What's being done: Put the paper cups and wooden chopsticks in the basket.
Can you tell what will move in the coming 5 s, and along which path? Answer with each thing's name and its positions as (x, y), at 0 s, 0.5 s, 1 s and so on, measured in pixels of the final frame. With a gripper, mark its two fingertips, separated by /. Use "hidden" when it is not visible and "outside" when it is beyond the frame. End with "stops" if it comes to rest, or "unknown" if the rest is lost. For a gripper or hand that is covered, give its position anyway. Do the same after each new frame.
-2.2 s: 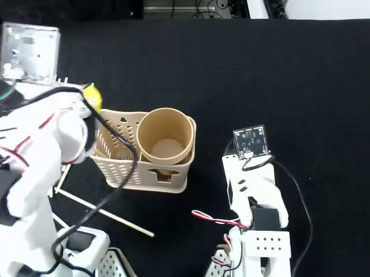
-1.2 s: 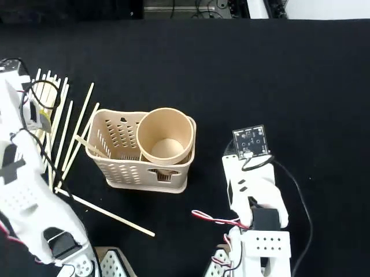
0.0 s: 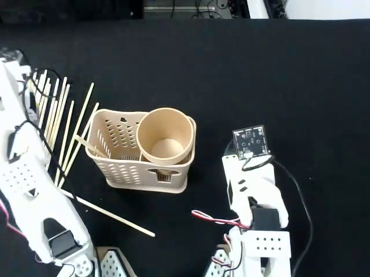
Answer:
wooden chopstick: (99, 152) (99, 152) (99, 152) (99, 152) (99, 152) (100, 150) (104, 142) (106, 139) (107, 137) stops
wooden chopstick: (29, 111) (29, 97) (29, 83) (29, 69) (79, 88) (103, 119) (115, 127) (120, 128) (124, 129) stops
wooden chopstick: (30, 115) (30, 102) (30, 88) (30, 75) (80, 94) (100, 133) (108, 134) stops
wooden chopstick: (43, 115) (46, 118) (49, 121) (52, 123) (52, 123) (52, 123) (52, 123) (52, 124) (51, 125) (44, 128) (38, 130)
left gripper: (26, 111)/(31, 109) (31, 104)/(37, 100) (36, 97)/(44, 92) (40, 90)/(50, 84) (90, 115)/(97, 110) (99, 130)/(123, 130) (40, 119)/(66, 116) (29, 122)/(51, 116) (32, 130)/(52, 122) (36, 133)/(50, 126) (38, 134)/(49, 129)

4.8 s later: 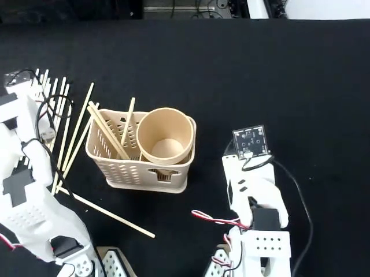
wooden chopstick: (55, 120) (55, 120) (54, 119) (50, 116) (42, 113) (25, 98) (17, 97) (11, 99) (1, 95) (36, 69) (76, 66)
wooden chopstick: (49, 122) (48, 122) (47, 122) (46, 121) (43, 118) (28, 105) (20, 104) (14, 106) (3, 101) (41, 77) (81, 75)
wooden chopstick: (56, 129) (56, 129) (56, 128) (52, 126) (45, 123) (31, 117) (21, 113) (12, 109) (2, 101) (50, 88) (93, 81)
wooden chopstick: (46, 144) (46, 144) (47, 144) (44, 142) (40, 138) (30, 131) (32, 142) (37, 158) (47, 170) (58, 170) (61, 170)
wooden chopstick: (38, 130) (38, 130) (38, 130) (37, 130) (35, 128) (30, 127) (32, 132) (35, 139) (38, 144) (41, 144) (42, 144)
left gripper: (38, 134)/(47, 129) (39, 135)/(51, 132) (39, 141)/(56, 138) (43, 134)/(52, 131) (39, 126)/(46, 124) (26, 115)/(32, 113) (20, 113)/(26, 110) (16, 113)/(22, 110) (4, 106)/(10, 103) (45, 96)/(55, 92) (81, 93)/(91, 90)

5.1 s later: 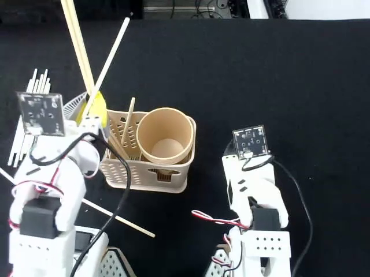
wooden chopstick: (126, 129) (136, 134) stops
wooden chopstick: (84, 66) (88, 78) (101, 132) (105, 135) stops
wooden chopstick: (88, 76) (95, 89) (113, 129) stops
wooden chopstick: (101, 80) (105, 105) (110, 121) (110, 124) (110, 124) (120, 133) (114, 132) (114, 136) (113, 134) (98, 98) (96, 91)
left gripper: (87, 92)/(97, 90) (95, 113)/(104, 111) (94, 122)/(124, 120) (57, 122)/(90, 116) (67, 120)/(100, 120) (76, 135)/(106, 139) (69, 121)/(100, 123) (105, 136)/(131, 138) (113, 137)/(121, 139) (91, 119)/(100, 118) (90, 102)/(102, 102)

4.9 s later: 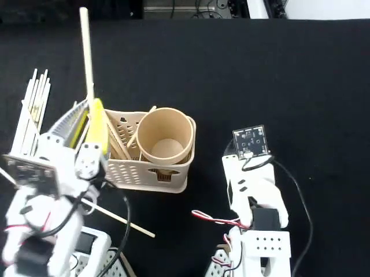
wooden chopstick: (90, 84) (119, 119) (120, 129) stops
wooden chopstick: hidden (60, 170) (60, 170) (60, 170) (53, 170) (45, 172) (42, 172) stops
wooden chopstick: (105, 212) (105, 212) (105, 212) (105, 212) (99, 224) (92, 231) (84, 221) (64, 207) (59, 200) (43, 193) (43, 192)
wooden chopstick: (42, 144) (42, 144) (42, 144) (42, 144) (37, 144) (28, 138) (28, 138) (26, 136) stops
left gripper: (88, 99)/(98, 99) (96, 117)/(119, 116) (38, 137)/(63, 132) (35, 174)/(58, 164) (40, 189)/(57, 181) (42, 194)/(49, 190) (36, 179)/(42, 175) (16, 153)/(22, 148) (11, 148)/(24, 138) (6, 145)/(25, 130) (3, 148)/(22, 134)

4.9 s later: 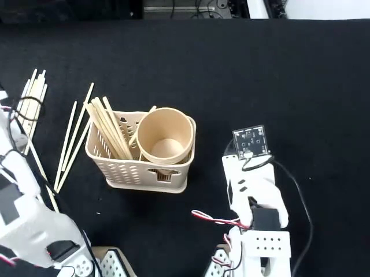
wooden chopstick: (43, 172) (39, 174) (38, 173) (36, 172) (30, 175) (29, 174) (35, 162) (43, 159) (50, 178) (43, 171) (37, 164)
wooden chopstick: (42, 193) (46, 186) (44, 187) (41, 187) (38, 185) (36, 184) (32, 171) (39, 165) (40, 158) (29, 153) (19, 148)
wooden chopstick: (26, 136) (24, 134) (24, 134) (21, 135) (10, 140) (6, 144) (10, 142) (14, 144) hidden hidden hidden
wooden chopstick: (31, 114) (31, 114) (31, 114) (28, 114) (15, 114) (8, 114) stops
wooden chopstick: (24, 113) (24, 113) (24, 113) (21, 113) (9, 114) (2, 116) stops
left gripper: (3, 150)/(23, 136) (3, 141)/(17, 127) (1, 148)/(21, 130) (0, 153)/(21, 135) (0, 153)/(9, 145) (0, 150)/(6, 145) (4, 135)/(10, 131) (16, 133)/(22, 129) (37, 163)/(43, 160) (21, 148)/(28, 144) (5, 132)/(12, 128)

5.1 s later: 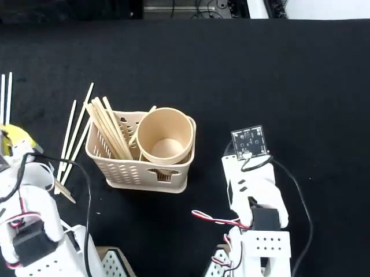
wooden chopstick: (36, 163) hidden (28, 167) (28, 167) (28, 167) (28, 167) (28, 167) (29, 166) (29, 166) (28, 167) (26, 171)
wooden chopstick: (17, 147) (26, 110) (60, 90) (91, 108) (104, 136) stops
left gripper: (2, 129)/(9, 125) (24, 108)/(34, 103) (70, 111)/(80, 107) (80, 123)/(102, 119) (50, 136)/(86, 129) (7, 159)/(32, 144) (0, 173)/(16, 155) (0, 170)/(12, 153) (0, 167)/(15, 148) (0, 164)/(16, 145) (0, 163)/(12, 150)

